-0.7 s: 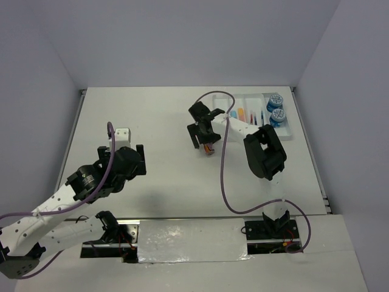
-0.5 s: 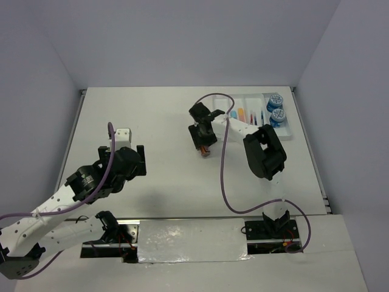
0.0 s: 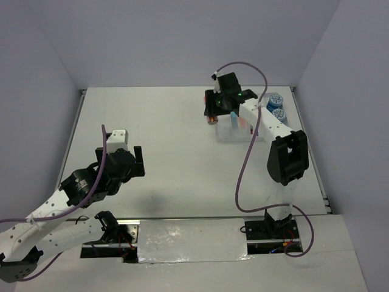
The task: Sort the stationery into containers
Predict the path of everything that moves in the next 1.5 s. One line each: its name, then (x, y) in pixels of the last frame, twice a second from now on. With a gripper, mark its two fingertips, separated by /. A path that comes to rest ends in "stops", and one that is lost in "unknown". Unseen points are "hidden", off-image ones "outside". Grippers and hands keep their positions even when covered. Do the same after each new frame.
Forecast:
pink-capped tube of stationery: (211, 111) (215, 113) (219, 116) (222, 118)
robot's left gripper: (117, 162)/(141, 161) (117, 162)/(140, 161) (117, 162)/(141, 162) (96, 153)/(119, 145)
robot's right gripper: (204, 116)/(214, 115) (220, 117)/(229, 116) (217, 112)/(235, 111) (250, 123)/(273, 124)

